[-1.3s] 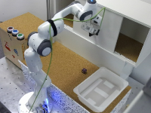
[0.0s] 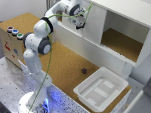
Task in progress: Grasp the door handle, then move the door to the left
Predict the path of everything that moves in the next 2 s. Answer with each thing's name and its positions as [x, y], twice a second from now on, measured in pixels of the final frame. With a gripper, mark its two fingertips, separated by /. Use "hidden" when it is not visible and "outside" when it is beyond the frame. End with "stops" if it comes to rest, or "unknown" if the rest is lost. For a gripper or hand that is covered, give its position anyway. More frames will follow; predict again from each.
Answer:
white sliding door with black handle: [83, 18] [78, 16] [75, 14] stops
gripper: [79, 22]/[77, 21] [71, 18]/[69, 17] [72, 18]/[66, 16] [69, 19]/[64, 16] [69, 21]/[64, 18]

